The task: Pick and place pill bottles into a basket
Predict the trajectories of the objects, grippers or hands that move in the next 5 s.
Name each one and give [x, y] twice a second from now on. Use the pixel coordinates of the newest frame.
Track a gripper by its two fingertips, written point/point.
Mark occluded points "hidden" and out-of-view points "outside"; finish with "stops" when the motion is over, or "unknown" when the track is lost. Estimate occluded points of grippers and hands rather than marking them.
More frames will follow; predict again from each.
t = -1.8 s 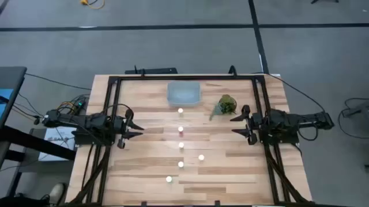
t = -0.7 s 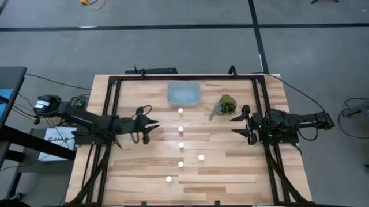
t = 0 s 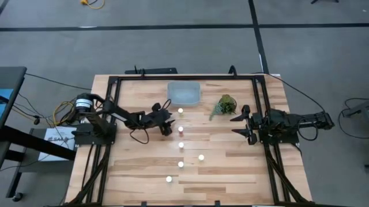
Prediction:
white-capped green pill bottle: [180, 113] [180, 113] [180, 113] [180, 113] [180, 113] [180, 113] [180, 106] [179, 96] [178, 90] [179, 94] [180, 95]
white-capped red pill bottle: [181, 131] [181, 131] [181, 131] [186, 130] [191, 130] stops
robot's left gripper: [172, 114]/[175, 120] [177, 108]/[180, 114] [179, 107]/[181, 113] [183, 110]/[186, 116] [182, 110]/[185, 116] [183, 112]/[184, 116] [185, 110]/[186, 113] [184, 93]/[186, 96] [179, 88]/[181, 91] [181, 93]/[183, 95] [182, 93]/[183, 96]

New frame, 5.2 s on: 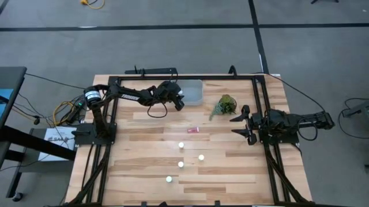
robot's left gripper: [181, 93]/[184, 96] [181, 93]/[184, 97] [184, 92]/[186, 97] [189, 110]/[189, 116] [189, 123]/[189, 129] [188, 124]/[189, 130] [191, 127]/[191, 134] [194, 126]/[195, 134] [195, 125]/[195, 133] [195, 128]/[195, 133] [199, 129]/[199, 131]

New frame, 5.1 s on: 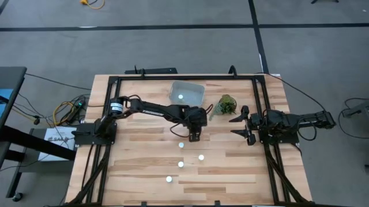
white-capped red pill bottle: hidden hidden hidden [194, 86] [185, 88] [193, 94] stops
robot's left gripper: [200, 127]/[201, 129] [209, 108]/[209, 111] [207, 91]/[208, 93] [193, 83]/[194, 85] [183, 87]/[185, 89] [193, 94]/[194, 96] [194, 97]/[195, 99] [194, 98]/[195, 100] [199, 110]/[199, 113] [195, 137]/[194, 140] [182, 136]/[181, 145]

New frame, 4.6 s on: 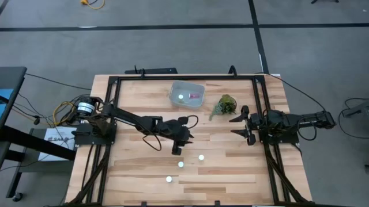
white-capped pale pill bottle: hidden hidden [181, 147] [181, 147] [181, 147] [181, 147] hidden hidden [177, 84] [177, 86] hidden
robot's left gripper: [194, 138]/[193, 142] [179, 137]/[179, 145] [180, 139]/[179, 148] [180, 139]/[180, 147] [183, 142]/[182, 151] [183, 144]/[182, 147] [187, 122]/[187, 126] [186, 87]/[188, 90] [176, 81]/[179, 83] [178, 85]/[180, 88] [179, 90]/[181, 92]

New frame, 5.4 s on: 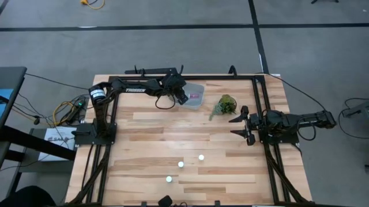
white-capped pale pill bottle: [201, 159] [201, 159] [201, 159] [201, 159] [201, 159] [201, 159] [201, 159] [201, 159] [201, 159] [201, 159] [203, 146]
robot's left gripper: [181, 87]/[183, 90] [179, 86]/[182, 90] [189, 83]/[192, 88] [201, 134]/[200, 141] [198, 153]/[196, 160] [196, 147]/[194, 156] [198, 151]/[196, 161] [201, 151]/[199, 161] [205, 152]/[203, 162] [204, 153]/[202, 161] [206, 150]/[206, 153]

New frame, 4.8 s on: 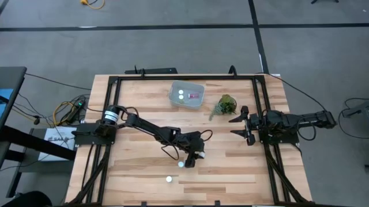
white-capped pale pill bottle: [202, 156] [205, 132] [195, 98] [192, 96] [189, 95] [187, 95] [184, 97] [185, 97] [186, 99] hidden [186, 99]
robot's left gripper: [204, 154]/[203, 158] [208, 127]/[209, 131] [195, 90]/[197, 94] [190, 89]/[193, 92] [190, 92]/[192, 95] [186, 92]/[188, 95] [184, 94]/[187, 96] [186, 94]/[188, 97] [187, 94]/[190, 97] [206, 112]/[207, 117] [194, 147]/[195, 153]

